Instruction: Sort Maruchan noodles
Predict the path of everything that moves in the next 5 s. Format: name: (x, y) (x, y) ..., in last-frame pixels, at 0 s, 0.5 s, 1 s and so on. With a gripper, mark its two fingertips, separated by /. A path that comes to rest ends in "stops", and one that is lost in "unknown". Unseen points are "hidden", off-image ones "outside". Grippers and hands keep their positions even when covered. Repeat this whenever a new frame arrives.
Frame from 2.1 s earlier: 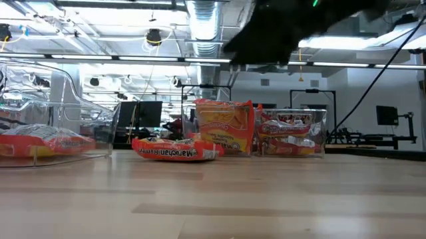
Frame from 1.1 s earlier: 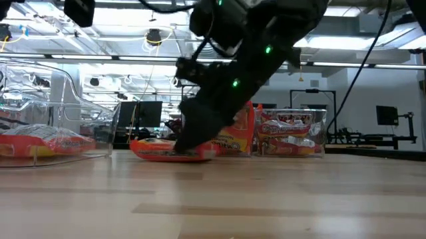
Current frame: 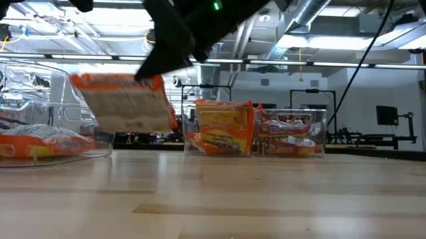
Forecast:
orange Maruchan chicken ramen packet: (125, 103) (92, 48) (53, 39) (32, 59) (15, 112) (15, 112) (15, 112) (16, 113) (20, 118) (30, 127) (39, 135)
orange Maruchan chicken ramen packet: (40, 141) (35, 141) (33, 141) (35, 142) (40, 145) (40, 145) (43, 145) (45, 145) (53, 145) (69, 144) (81, 143)
clear plastic bin: (47, 116) (40, 116) (39, 116) (39, 116) (39, 116) (39, 116) (41, 116) (43, 116) (48, 116) (56, 116) (63, 116)
robot's left gripper: outside outside outside outside outside outside (111, 47)/(111, 47) (99, 111)/(99, 111) (128, 114)/(128, 114) (119, 61)/(119, 61) outside
robot's right gripper: (143, 80)/(143, 80) (117, 28)/(117, 28) outside (55, 18)/(56, 19) (58, 36)/(72, 47) (170, 87)/(172, 87) (248, 98)/(248, 98) (246, 67)/(247, 67) stops

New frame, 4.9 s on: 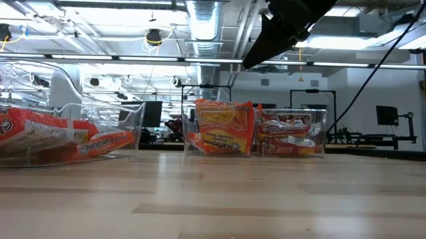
orange Maruchan chicken ramen packet: (39, 135) (39, 135) (39, 135) (105, 145) (188, 157) (188, 157) (188, 157) (186, 150) (184, 144) (182, 137) (156, 62)
clear plastic bin: (63, 116) (63, 116) (63, 116) (72, 117) (82, 119) stops
robot's left gripper: outside outside outside (24, 141)/(24, 141) (170, 129)/(170, 129) (160, 34)/(160, 34) outside outside outside outside outside
robot's right gripper: (245, 66)/(246, 66) (245, 67)/(245, 67) (244, 68)/(245, 69) (245, 69)/(245, 69) (245, 70)/(246, 70) (246, 69)/(247, 69) (234, 62)/(235, 65) (231, 120)/(229, 123) (219, 176)/(215, 161) (232, 177)/(231, 175) (193, 81)/(193, 81)

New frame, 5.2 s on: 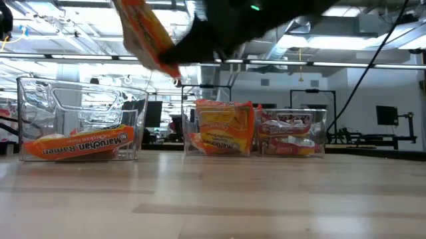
orange Maruchan chicken ramen packet: (146, 32) (126, 61) (105, 90) (98, 108) (110, 108) (123, 108) (104, 106) (73, 104) (67, 104) stops
orange Maruchan chicken ramen packet: (79, 143) (95, 144) (111, 145) (125, 146) (136, 147) (147, 148) (126, 148) (81, 148) (72, 148) stops
clear plastic bin: (82, 119) (97, 120) (112, 121) (125, 121) (135, 121) (145, 121) (126, 118) (83, 117) (75, 117) stops
robot's left gripper: outside outside outside outside outside outside outside outside (132, 11)/(132, 11) (115, 35)/(115, 35) (98, 39)/(98, 39)
robot's right gripper: (167, 64)/(168, 64) (122, 85)/(123, 85) (123, 89)/(137, 88) (207, 90)/(212, 87) (232, 77)/(236, 79) (216, 138)/(216, 138) (194, 118)/(194, 118) (154, 125)/(155, 125) (191, 82)/(191, 82) (249, 78)/(249, 79) (293, 61)/(293, 61)

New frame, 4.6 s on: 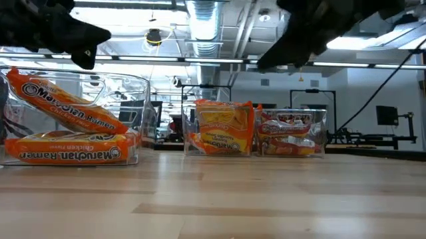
robot's left gripper: (110, 33)/(110, 33) (95, 33)/(95, 33) (96, 35)/(96, 35) (100, 43)/(100, 43) (100, 56)/(100, 56) (102, 56)/(102, 56) (105, 53)/(105, 53) (107, 55)/(107, 55) stops
robot's right gripper: (256, 69)/(256, 69) (301, 63)/(301, 63) (325, 56)/(325, 56) (338, 67)/(337, 68) (338, 74)/(338, 75) stops

